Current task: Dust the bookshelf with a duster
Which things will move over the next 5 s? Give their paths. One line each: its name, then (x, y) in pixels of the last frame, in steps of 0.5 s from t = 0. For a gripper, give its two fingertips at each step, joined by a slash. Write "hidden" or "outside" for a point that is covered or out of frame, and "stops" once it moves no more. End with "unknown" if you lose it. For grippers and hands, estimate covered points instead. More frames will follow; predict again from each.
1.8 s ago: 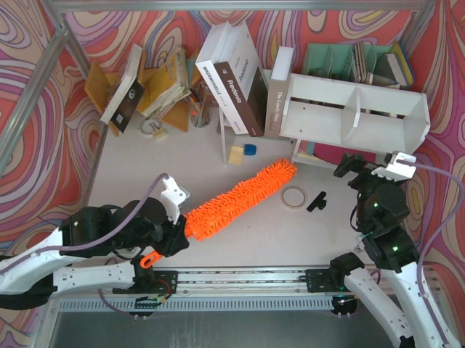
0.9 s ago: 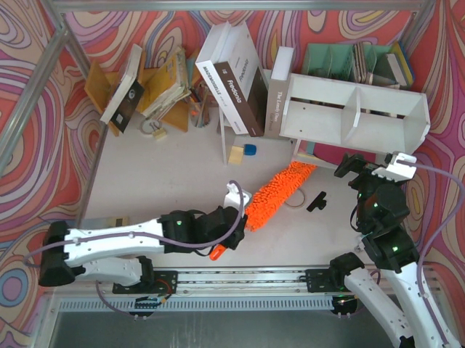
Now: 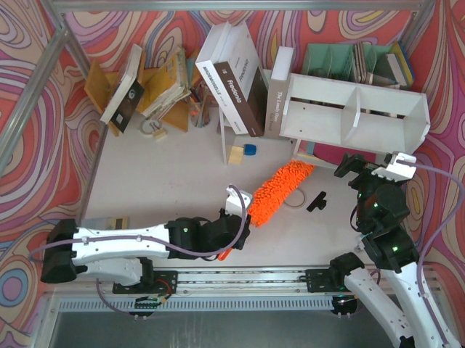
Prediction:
orange duster: (268, 205) (290, 204) (320, 207) (324, 206) (324, 204) (321, 203) (316, 202) (296, 200) (294, 197) (296, 197) (285, 199)
robot's left gripper: (243, 227)/(249, 230) (268, 225)/(274, 229) (295, 226)/(301, 231) (296, 228)/(301, 233) (296, 224)/(301, 228) (293, 227)/(298, 232) (286, 218)/(291, 223) (248, 218)/(254, 222) (269, 219)/(275, 223) (261, 218)/(267, 222) (249, 229)/(256, 232)

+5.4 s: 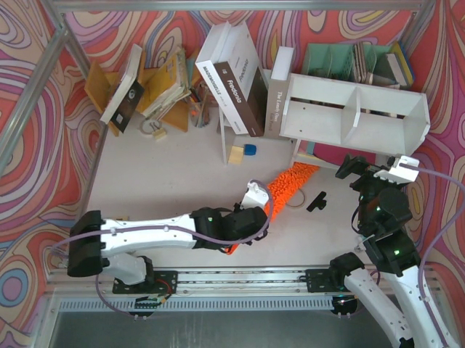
orange duster: (276, 200) (269, 201) (270, 199) (272, 203) (285, 206) (302, 200) (295, 189) (284, 185) (289, 185) (278, 190) (269, 195)
robot's left gripper: (247, 225)/(253, 229) (242, 228)/(248, 231) (237, 220)/(244, 224) (239, 228)/(245, 232) (250, 226)/(256, 232) (262, 227)/(267, 233) (261, 217)/(268, 223) (246, 214)/(253, 218) (261, 214)/(267, 218) (242, 213)/(249, 217) (229, 224)/(235, 229)

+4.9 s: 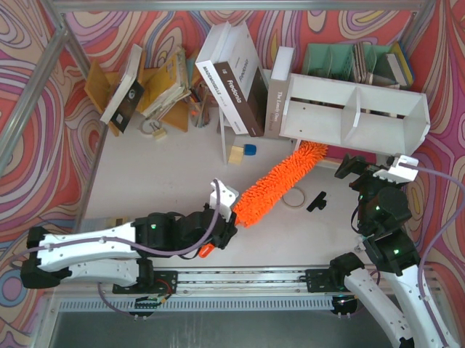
orange duster: (268, 194) (274, 198) (287, 199) (300, 197) (301, 200) (299, 209) (289, 207) (284, 205) (279, 203) (275, 201) (275, 201)
robot's left gripper: (231, 225)/(237, 229) (227, 225)/(232, 231) (240, 227)/(246, 233) (253, 227)/(258, 234) (245, 217)/(259, 233) (197, 184)/(227, 199) (195, 185)/(225, 199) (194, 184)/(224, 197) (180, 178)/(212, 186) (161, 162)/(193, 159) (131, 175)/(158, 166)
robot's right gripper: (349, 153)/(379, 163) (330, 151)/(353, 163) (314, 163)/(328, 183) (308, 170)/(316, 184) (313, 177)/(314, 181) (315, 192)/(316, 197) (306, 198)/(307, 202) (293, 190)/(293, 195) (289, 173)/(293, 194) (290, 154)/(308, 169) (300, 171)/(324, 177)

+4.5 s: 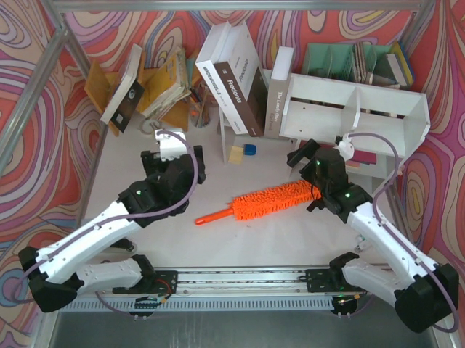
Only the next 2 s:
robot's left gripper: (160, 162)/(191, 159) (130, 175)/(157, 166) (129, 185)/(153, 179) (130, 181)/(153, 175) (131, 178)/(154, 172)
robot's right gripper: (291, 155)/(310, 168) (300, 172)/(325, 177) (305, 174)/(331, 177) (308, 174)/(332, 176) (304, 171)/(327, 171)

